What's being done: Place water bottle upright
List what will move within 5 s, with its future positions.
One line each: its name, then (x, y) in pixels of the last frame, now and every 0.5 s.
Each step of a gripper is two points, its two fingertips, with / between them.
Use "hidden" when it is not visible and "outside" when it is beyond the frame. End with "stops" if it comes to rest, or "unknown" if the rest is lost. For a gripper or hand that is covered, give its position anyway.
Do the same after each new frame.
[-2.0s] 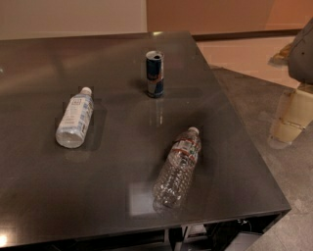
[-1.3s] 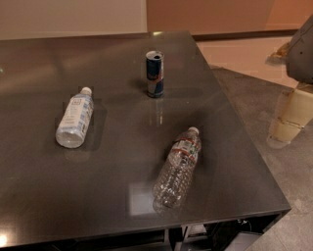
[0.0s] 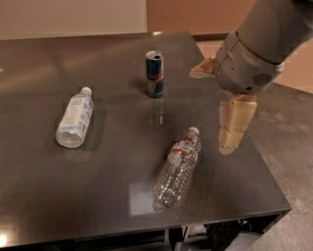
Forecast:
clear water bottle with red-striped label: (178, 169) (178, 169) (178, 169) (178, 169) (178, 169) (178, 169) (178, 169) (177, 166) (175, 155) (172, 143) (167, 136)
robot gripper with beige fingers: (190, 75)/(224, 152) (169, 84)/(215, 157) (156, 97)/(214, 163) (150, 111)/(215, 168) (144, 126)/(217, 174) (146, 135)/(218, 175) (151, 145)/(213, 175) (165, 154)/(196, 169) (165, 143)/(194, 159) (163, 130)/(191, 146) (156, 122)/(186, 137)

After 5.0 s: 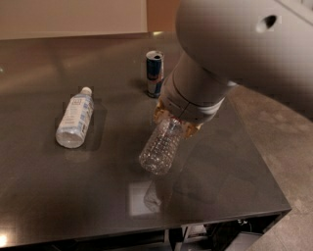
clear water bottle with red-striped label: (167, 136) (167, 134) (163, 130) (155, 126) (145, 123) (135, 120) (133, 120) (130, 116) (126, 110) (123, 107) (123, 110)
robot gripper with beige fingers: (156, 122)/(186, 137) (156, 120)/(186, 136) (150, 121)/(179, 128) (140, 119)/(166, 120) (129, 116)/(150, 111) (119, 114)/(137, 105) (115, 114)/(134, 103) (112, 110)/(131, 99) (109, 105)/(126, 94) (107, 104)/(124, 91) (108, 110)/(126, 94)

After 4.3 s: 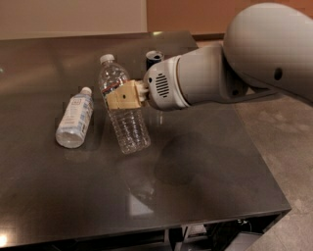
clear water bottle with red-striped label: (123, 106) (123, 109) (123, 111) (123, 113) (124, 112) (126, 113) (131, 116) (135, 122) (138, 128) (139, 130) (138, 132)
robot gripper with beige fingers: (107, 102)/(123, 91) (107, 108)/(125, 93) (108, 114)/(127, 95) (108, 118)/(129, 97) (109, 118)/(130, 96) (112, 118)/(133, 98) (119, 123)/(140, 103) (126, 128)/(146, 110) (130, 134)/(150, 116) (130, 139)/(150, 118) (129, 141)/(150, 119)

